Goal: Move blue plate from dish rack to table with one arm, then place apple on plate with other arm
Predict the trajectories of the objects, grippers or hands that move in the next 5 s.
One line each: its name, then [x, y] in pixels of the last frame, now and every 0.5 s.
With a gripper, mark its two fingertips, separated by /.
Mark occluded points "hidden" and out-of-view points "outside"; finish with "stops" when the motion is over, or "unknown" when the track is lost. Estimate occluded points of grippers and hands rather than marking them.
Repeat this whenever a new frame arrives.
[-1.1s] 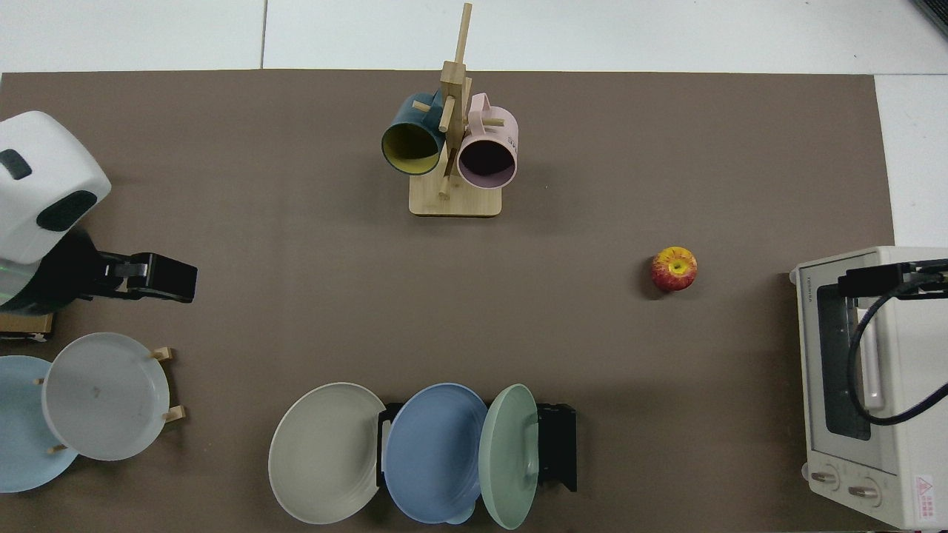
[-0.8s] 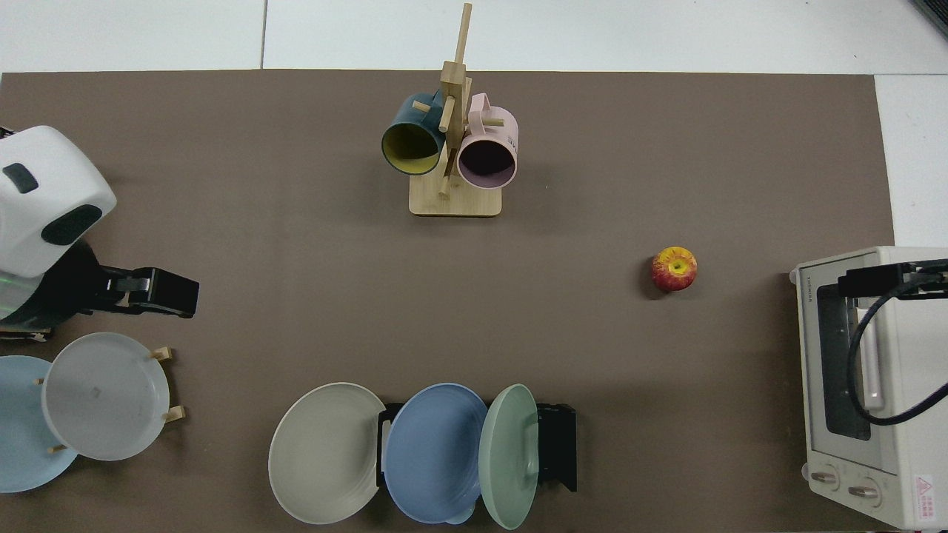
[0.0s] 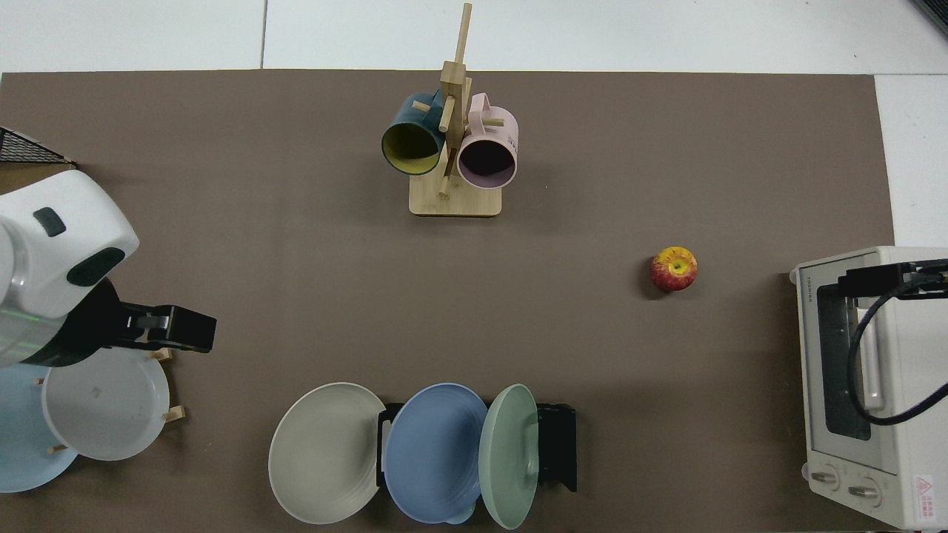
blue plate: [436, 453] [436, 453] [436, 453] [436, 453] [427, 443] [413, 425] [392, 357] [408, 304] [444, 298] [464, 297] [475, 296]
red-yellow apple: [674, 268] [674, 268] [674, 268] [674, 268] [674, 268] [674, 268] [674, 268] [676, 264] [678, 241] [643, 234] [581, 253]
robot's left gripper: [206, 344]/[115, 341] [295, 390]/[217, 383] [409, 439]/[347, 427] [432, 459]/[377, 447] [415, 461]/[406, 459] [388, 445]/[379, 443] [339, 357]/[330, 357] [379, 304]/[373, 305] [414, 307]/[408, 309] [441, 307]/[418, 312] [410, 289]/[357, 292]
robot's right gripper: [932, 285]/[851, 287] [928, 285]/[846, 288] [879, 280]/[801, 289] [794, 240]/[726, 251] [717, 228]/[664, 248] [679, 247]/[632, 267] [688, 250]/[641, 269] [684, 266]/[648, 280] [699, 227]/[657, 239] [694, 211]/[650, 219] [610, 243]/[565, 244]

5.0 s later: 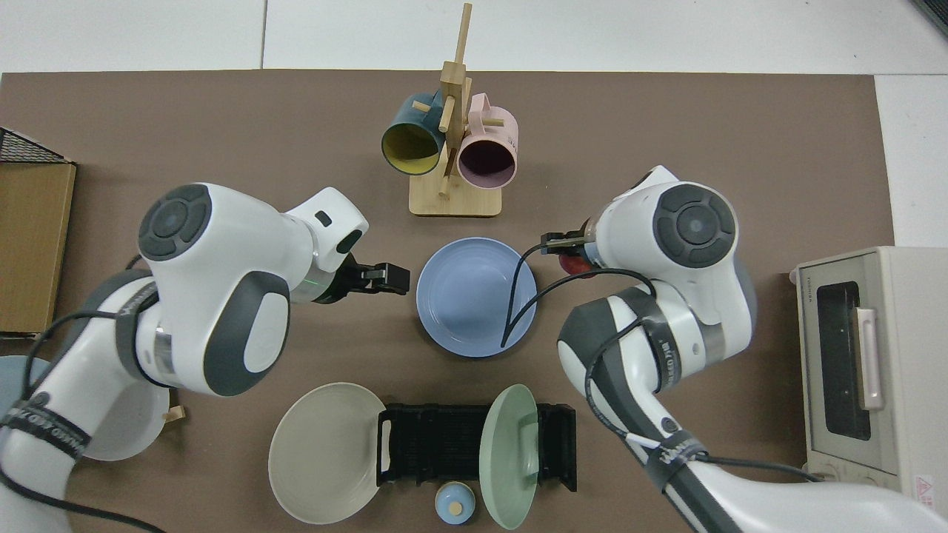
red-yellow apple: [579, 253] hidden hidden hidden hidden hidden [477, 308] stops
robot's left gripper: [407, 288]/[352, 290] [331, 285]/[259, 282] [259, 284]/[171, 284] [190, 287]/[99, 284] [199, 289]/[110, 284] [193, 288]/[105, 276] [186, 278]/[98, 258] [185, 277]/[96, 258] [176, 276]/[87, 257] stops
robot's right gripper: [606, 245]/[562, 245] [513, 301]/[471, 298] [493, 317]/[452, 315] [494, 314]/[454, 312] [500, 303]/[459, 300] [505, 295]/[452, 291] [603, 252]/[543, 246] [706, 261]/[640, 267] [838, 282]/[770, 297] [890, 277]/[818, 287] [892, 264]/[818, 276]

